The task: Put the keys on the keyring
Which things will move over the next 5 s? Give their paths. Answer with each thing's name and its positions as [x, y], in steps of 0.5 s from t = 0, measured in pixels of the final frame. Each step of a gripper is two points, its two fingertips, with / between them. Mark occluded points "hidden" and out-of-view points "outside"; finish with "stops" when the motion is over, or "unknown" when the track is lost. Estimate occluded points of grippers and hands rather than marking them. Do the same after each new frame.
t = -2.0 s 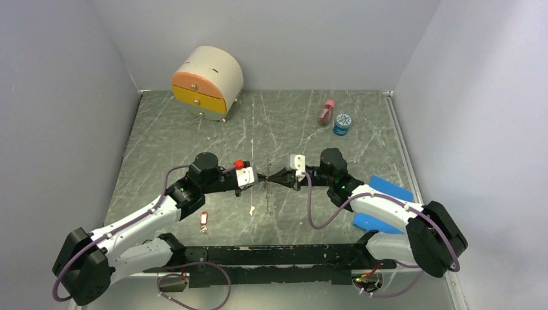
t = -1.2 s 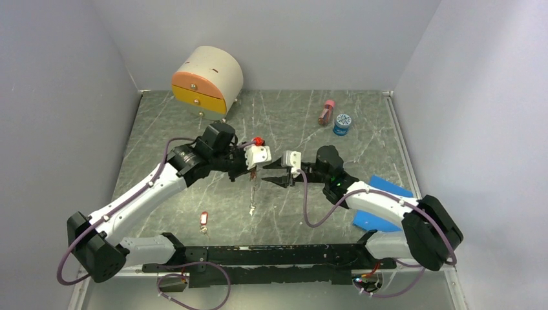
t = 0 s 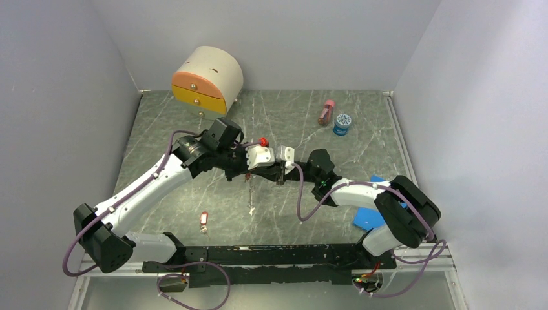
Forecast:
first key with red tag: [247, 176] [251, 173] [254, 170] [256, 168] [256, 169] [257, 169] [255, 166] [250, 166] [244, 170] [239, 174] [238, 175]
robot's left gripper: [250, 172]/[250, 172] [246, 155]/[250, 167] [246, 153]/[251, 169] [255, 163]/[255, 163] [253, 159]/[255, 170] [256, 157]/[257, 162] [256, 161]/[256, 161] [246, 162]/[246, 162] [236, 165]/[236, 165] [238, 169]/[238, 169] [239, 169]/[239, 169]
robot's right gripper: [250, 172]/[250, 171] [252, 170]/[252, 170] [258, 160]/[258, 160] [259, 159]/[259, 159] [259, 159]/[259, 159] [258, 159]/[259, 159] [258, 161]/[259, 156] [256, 167]/[260, 151] [253, 173]/[256, 158] [243, 169]/[245, 158] [240, 170]/[240, 166]

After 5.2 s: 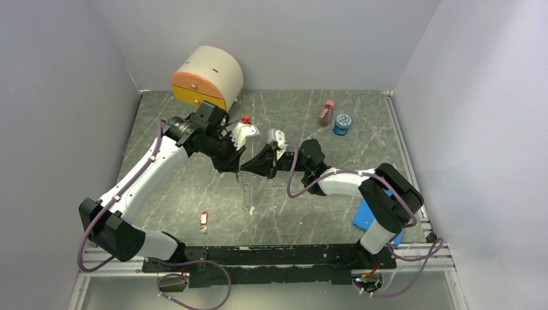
robot's left gripper: [239, 170]/[239, 170] [236, 155]/[243, 168] [240, 159]/[244, 166] [245, 161]/[246, 162] [244, 162]/[245, 163] [243, 160]/[245, 165] [244, 164]/[244, 164] [234, 163]/[234, 163] [232, 170]/[232, 170] [235, 172]/[235, 172] [233, 165]/[236, 174]
robot's right gripper: [240, 168]/[240, 168] [240, 167]/[240, 167] [243, 160]/[243, 160] [244, 160]/[244, 159] [244, 160]/[244, 160] [244, 160]/[244, 160] [244, 162]/[245, 156] [249, 165]/[251, 152] [239, 172]/[239, 163] [235, 171]/[235, 167] [235, 169]/[235, 169]

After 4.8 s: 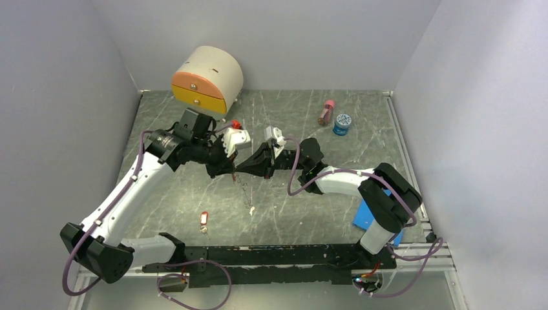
large flat metal keyring: [239, 181] [238, 180] [240, 177] [240, 175] [241, 175] [241, 176] [243, 174] [247, 174] [267, 178] [269, 182] [268, 196]
first key with red tag: [234, 177] [235, 176] [236, 173] [237, 172] [239, 172] [239, 172] [240, 172] [244, 171] [265, 169] [255, 165] [251, 181]
robot's left gripper: [235, 171]/[235, 171] [229, 152]/[236, 162] [229, 153]/[235, 159] [227, 163]/[233, 170] [231, 169]/[234, 178] [234, 166]/[236, 171] [237, 169]/[237, 169] [234, 161]/[242, 181] [229, 158]/[245, 161] [222, 164]/[241, 160] [220, 178]/[237, 174]
robot's right gripper: [235, 169]/[235, 169] [236, 168]/[236, 168] [238, 165]/[238, 165] [238, 164]/[238, 164] [239, 164]/[239, 163] [239, 164]/[239, 163] [239, 163]/[239, 163] [244, 160]/[244, 159] [267, 162]/[268, 162] [257, 163]/[257, 163] [253, 185]/[260, 174]

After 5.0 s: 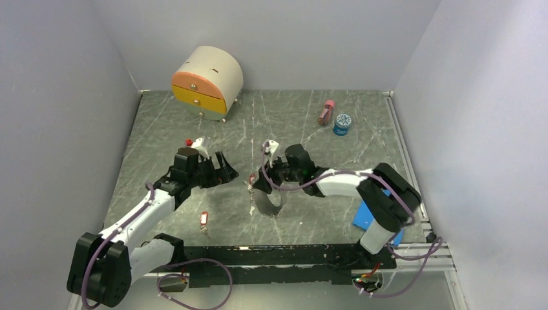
large flat metal keyring: [268, 196] [268, 195] [268, 195] [268, 195] [271, 196] [275, 197] [286, 196] stops
first key with red tag: [251, 182] [251, 182] [251, 182] [251, 182] [252, 182] [253, 183] [258, 186] stops
robot's left gripper: [220, 179]/[237, 174] [230, 198]/[242, 194] [243, 201]/[254, 203] [243, 188]/[255, 196] [247, 191]/[254, 205] [250, 192]/[254, 206] [263, 206]/[264, 218] [278, 200]/[280, 208] [270, 200]/[273, 208] [275, 206]/[275, 206] [271, 204]/[271, 204]
robot's right gripper: [253, 185]/[261, 173] [277, 164]/[294, 156] [280, 183]/[295, 185] [276, 188]/[290, 186] [262, 188]/[274, 185] [274, 190]/[286, 188] [282, 189]/[296, 188] [284, 184]/[299, 182] [285, 184]/[299, 182] [284, 184]/[299, 183] [283, 180]/[298, 174]

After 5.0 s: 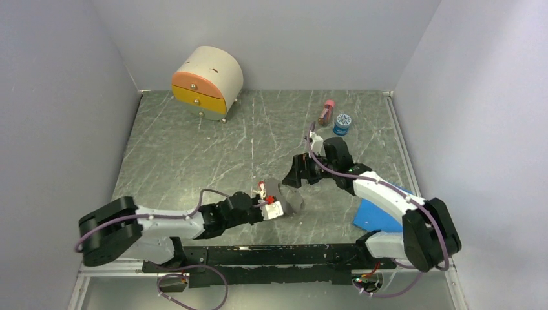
large flat metal keyring: [284, 197] [274, 201] [275, 194] [267, 203] [272, 204] [276, 205] [279, 206] [274, 206] [270, 206] [270, 205] [270, 198]
first key with red tag: [260, 188] hidden [255, 199] [248, 204] [251, 205] [254, 206] [256, 206] [253, 204] [250, 207] [253, 201] [256, 194]
robot's left gripper: [271, 205]/[271, 205] [268, 192]/[268, 192] [269, 185]/[269, 185] [268, 183]/[268, 183] [269, 188]/[269, 188] [272, 198]/[272, 198] [272, 198]/[272, 198] [272, 195]/[272, 195] [271, 195]/[271, 195] [263, 172]/[271, 193] [225, 167]/[245, 173]
robot's right gripper: [283, 181]/[299, 176] [280, 177]/[291, 166] [280, 188]/[285, 174] [276, 198]/[276, 195] [276, 196]/[279, 180] [274, 196]/[274, 189] [273, 199]/[272, 195] [273, 201]/[272, 195] [271, 197]/[271, 197] [271, 195]/[271, 194] [274, 190]/[274, 190]

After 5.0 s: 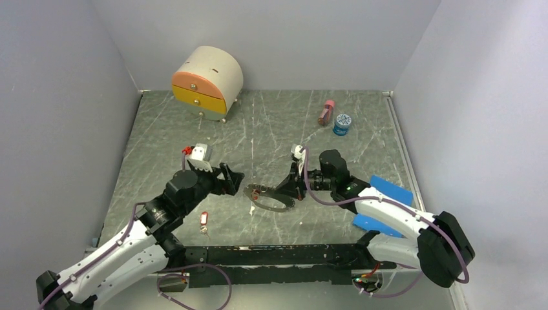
second key with red tag: [204, 223] [204, 223] [204, 223] [204, 224] [212, 216] [217, 205] [224, 181] [228, 170] hidden hidden hidden
robot's left gripper: [222, 170]/[243, 174] [202, 196]/[226, 191] [195, 219]/[213, 209] [195, 226]/[209, 219] [207, 220]/[207, 220] [218, 204]/[218, 204] [221, 170]/[221, 170] [225, 165]/[225, 165] [247, 159]/[247, 159] [276, 181]/[276, 181] [266, 174]/[266, 174]

